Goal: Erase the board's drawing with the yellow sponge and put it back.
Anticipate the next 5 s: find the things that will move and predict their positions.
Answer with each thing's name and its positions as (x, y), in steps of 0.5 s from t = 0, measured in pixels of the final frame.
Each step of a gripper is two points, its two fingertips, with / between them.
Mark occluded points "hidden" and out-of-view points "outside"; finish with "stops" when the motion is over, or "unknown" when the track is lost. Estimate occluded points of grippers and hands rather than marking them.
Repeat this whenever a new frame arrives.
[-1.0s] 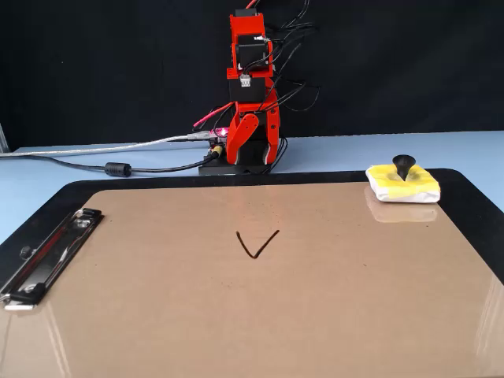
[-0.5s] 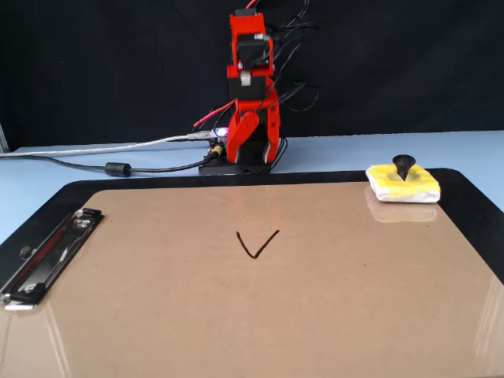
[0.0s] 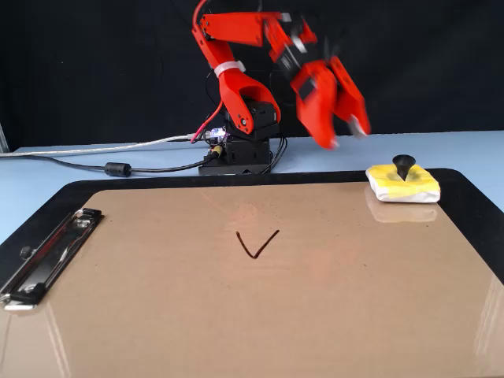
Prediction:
yellow sponge with black knob: (403, 182) (403, 182) (403, 183) (347, 153) (275, 185) (242, 241) (246, 255) (254, 248) (260, 243) (267, 238) (265, 231)
red robot gripper: (332, 147)/(364, 136) (399, 166)/(416, 150) (411, 184)/(421, 172) (350, 153)/(368, 145) (267, 188)/(288, 185) (227, 246)/(247, 246) (232, 260)/(252, 260) (242, 253)/(261, 253) (250, 248)/(269, 247) (259, 242)/(277, 242) (255, 234)/(273, 232)

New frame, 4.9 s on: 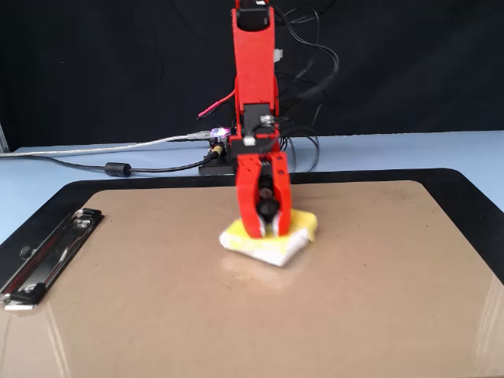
yellow sponge with black knob: (269, 234) (250, 218) (226, 209) (207, 246) (246, 258) (316, 170) (402, 171) (404, 180) (406, 189) stops
red robot gripper: (260, 237)/(278, 235) (237, 220)/(255, 220) (209, 211)/(223, 211) (188, 245)/(204, 246) (233, 258)/(252, 259) (317, 176)/(335, 170) (416, 179)/(428, 169) (346, 156)/(369, 149) (276, 133)/(310, 130) (237, 141)/(273, 141) (231, 156)/(266, 156)

